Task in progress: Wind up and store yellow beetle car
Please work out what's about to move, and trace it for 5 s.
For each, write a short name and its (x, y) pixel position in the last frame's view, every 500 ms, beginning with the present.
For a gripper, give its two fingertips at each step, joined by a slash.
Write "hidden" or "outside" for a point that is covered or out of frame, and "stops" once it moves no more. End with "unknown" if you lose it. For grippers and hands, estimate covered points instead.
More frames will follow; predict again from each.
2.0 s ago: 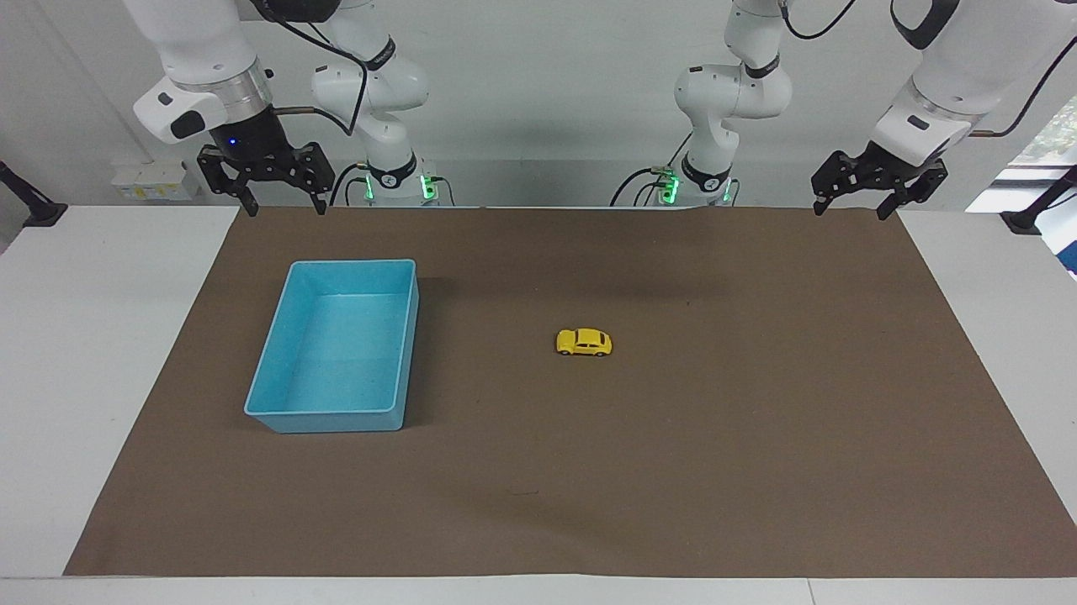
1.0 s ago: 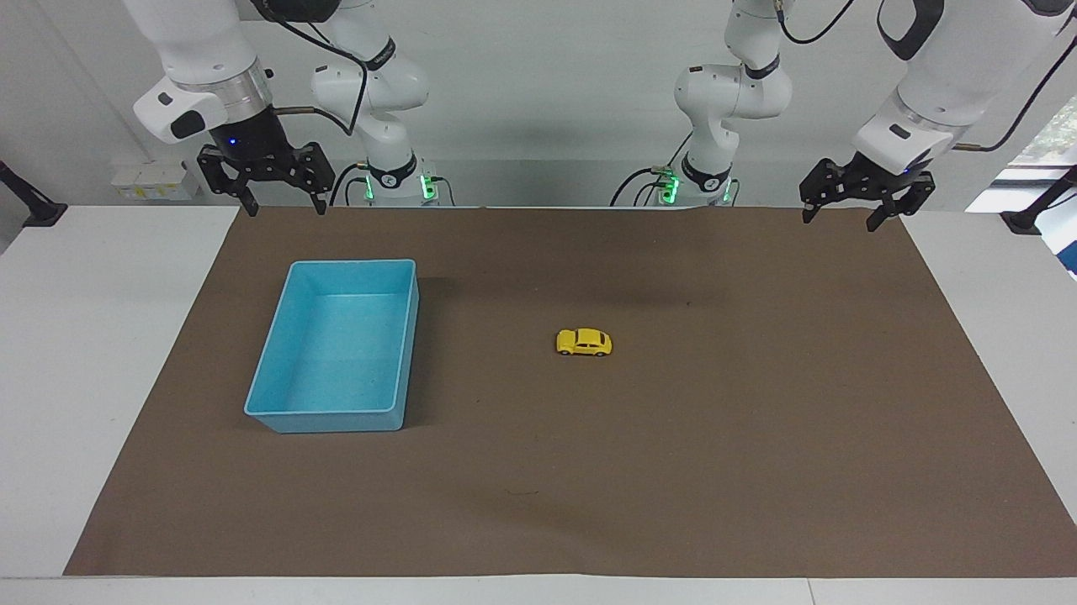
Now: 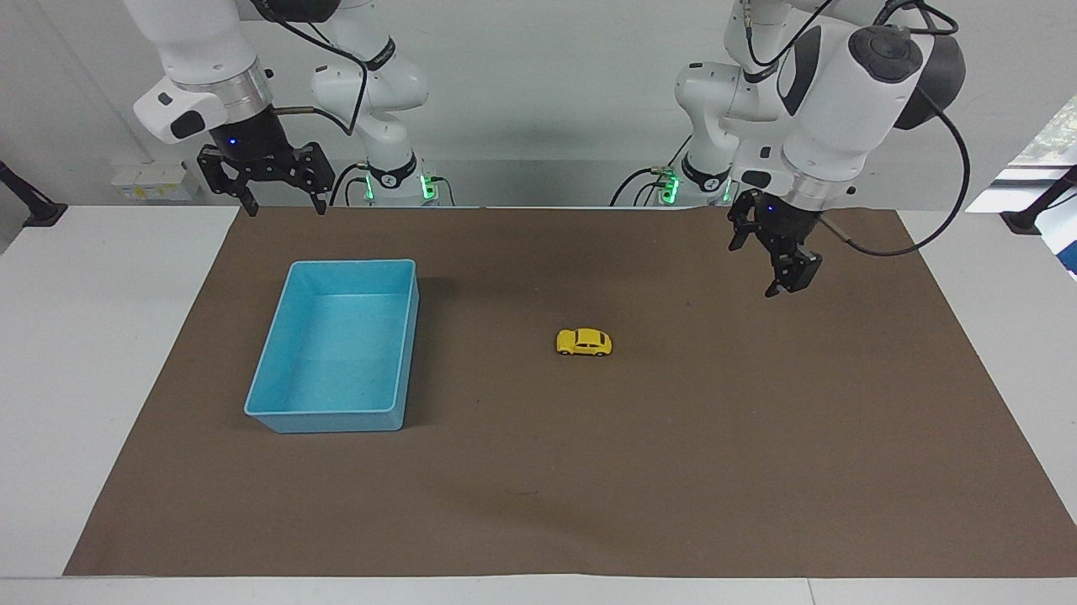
yellow beetle toy car: (584, 343) (584, 343) (584, 343) (584, 343) (584, 343) (585, 343) (620, 347) (644, 351) (655, 351) (633, 348) (488, 339)
robot's left gripper: (734, 257)/(766, 300) (668, 309)/(684, 353) (611, 320)/(619, 358) (574, 320)/(580, 356) (577, 330)/(582, 353) (586, 335)/(589, 352) (618, 341)/(622, 358) (644, 343)/(648, 361) (677, 347)/(681, 365) (691, 319)/(700, 360) (706, 322)/(736, 360)

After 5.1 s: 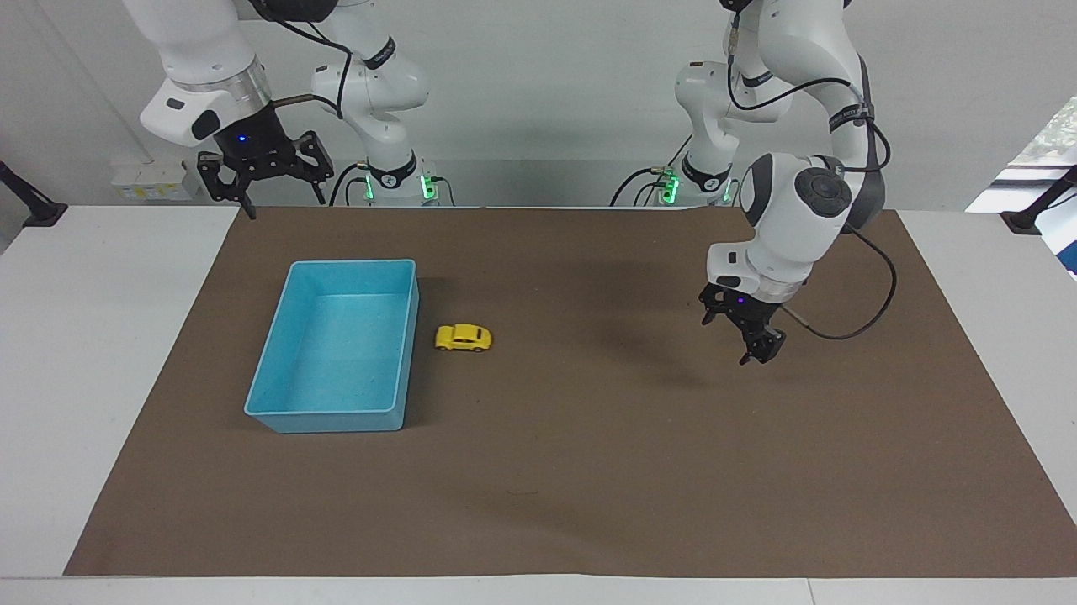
yellow beetle toy car: (463, 338) (446, 336) (441, 336) (441, 336) (441, 336) (441, 336) (441, 336) (441, 336) (441, 336) (441, 336) (455, 333)
robot's left gripper: (709, 324)/(744, 360) (751, 316)/(807, 332) (830, 278)/(890, 282) (849, 253)/(904, 249) (846, 224)/(904, 224) stops
robot's right gripper: (256, 214)/(320, 200) (275, 219)/(333, 193) (337, 241)/(377, 205) (363, 276)/(388, 236) (398, 310)/(413, 267) (408, 322)/(420, 280) (422, 340)/(431, 300) (439, 359)/(446, 321) (441, 355)/(447, 319) (446, 346)/(449, 328) (469, 339)/(471, 321)

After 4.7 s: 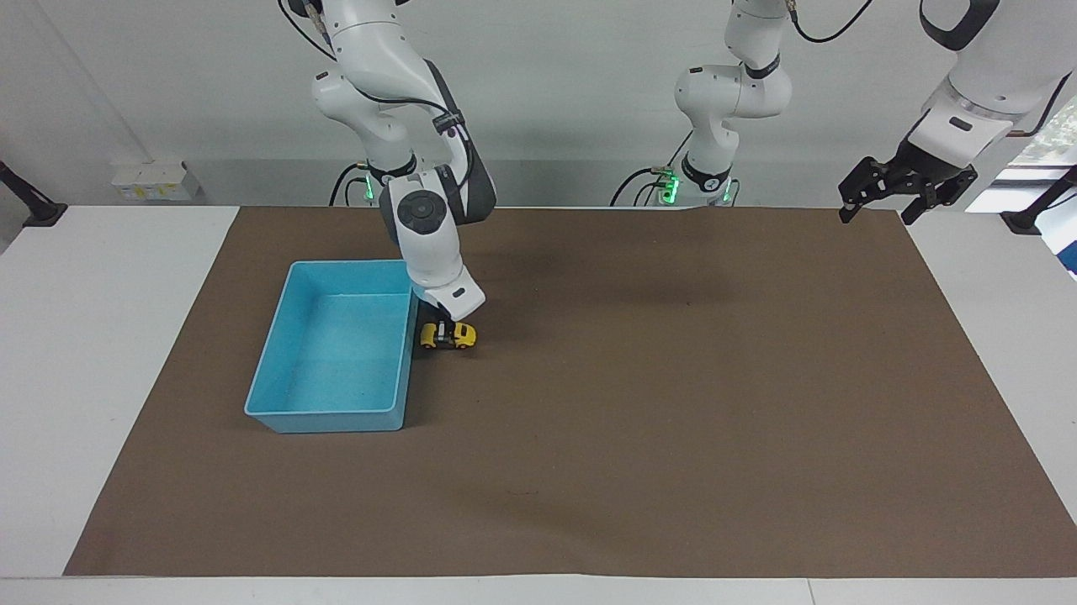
yellow beetle toy car: (448, 336) (460, 330) (433, 307) (374, 303) (342, 307) (348, 318) (351, 325) stops
robot's right gripper: (455, 343)/(457, 324) (468, 330)/(471, 311) (407, 313)/(413, 293) (336, 312)/(342, 291) (345, 319)/(348, 299) (351, 331)/(354, 311) (354, 340)/(357, 321) (350, 350)/(355, 314) (331, 343)/(342, 301) (311, 322)/(341, 281) (282, 272)/(336, 245)

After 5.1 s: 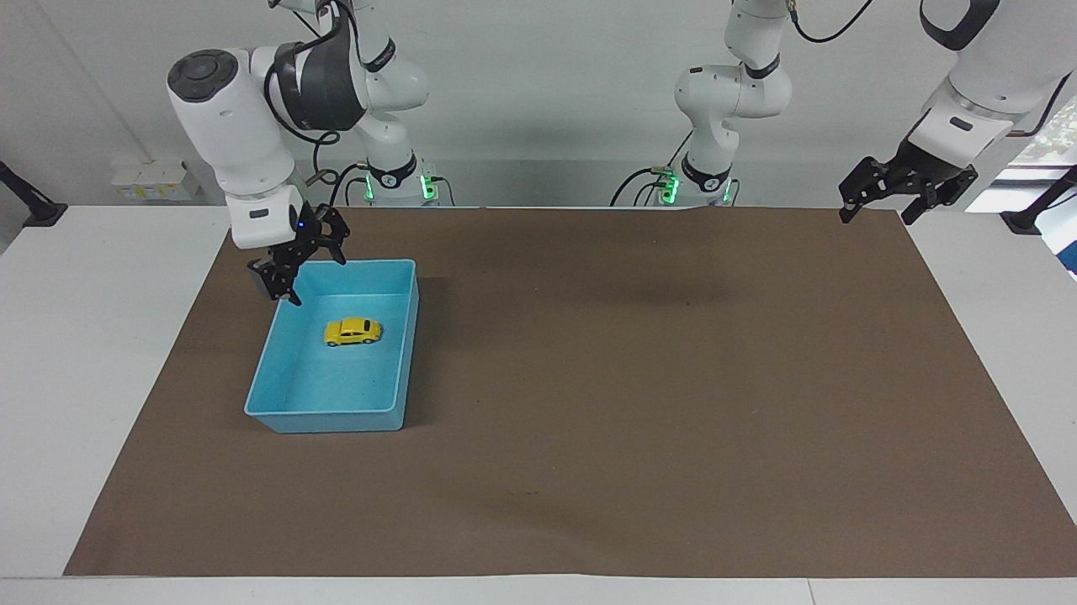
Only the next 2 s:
robot's right gripper: (278, 265)/(335, 241) (265, 238)/(325, 238) (252, 227)/(311, 231) stops

